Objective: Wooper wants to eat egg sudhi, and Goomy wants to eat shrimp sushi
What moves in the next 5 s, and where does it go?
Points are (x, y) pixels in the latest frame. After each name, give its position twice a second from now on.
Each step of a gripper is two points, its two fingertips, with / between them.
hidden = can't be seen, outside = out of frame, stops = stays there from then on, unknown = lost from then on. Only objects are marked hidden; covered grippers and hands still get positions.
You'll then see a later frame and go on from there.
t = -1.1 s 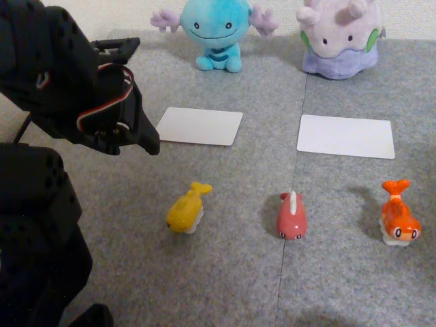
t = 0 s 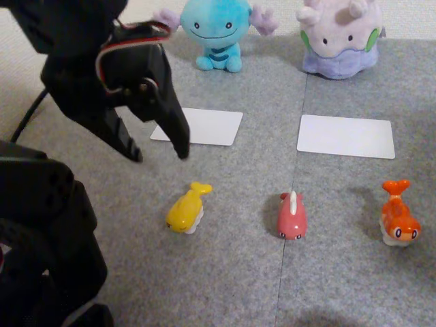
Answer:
yellow egg sushi fish toy: (188, 209) (188, 209) (188, 209) (186, 209) (180, 194) (190, 127) (205, 116) (204, 115) (189, 111) stops
gripper: (142, 162)/(163, 160) (164, 206)/(195, 203) (166, 209)/(207, 205) (163, 238)/(201, 237) (170, 236)/(175, 236) (183, 126)/(187, 126) (209, 134)/(213, 134) (188, 133)/(191, 133) (178, 140)/(204, 141) (174, 113)/(212, 113) (303, 47)/(361, 47)

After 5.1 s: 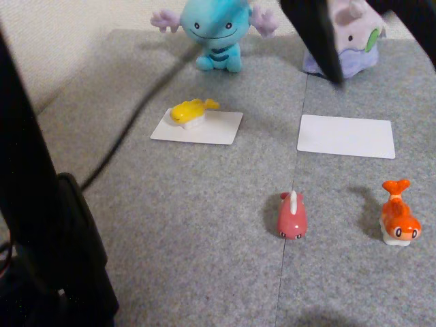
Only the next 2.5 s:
orange shrimp sushi fish toy: (399, 216) (399, 216) (384, 204) (348, 99) (342, 108) (335, 121)
gripper: (339, 85)/(403, 87) (364, 241)/(421, 252) (370, 241)/(376, 243) (334, 125)/(339, 125) (337, 129)/(342, 129) (326, 138)/(333, 138)

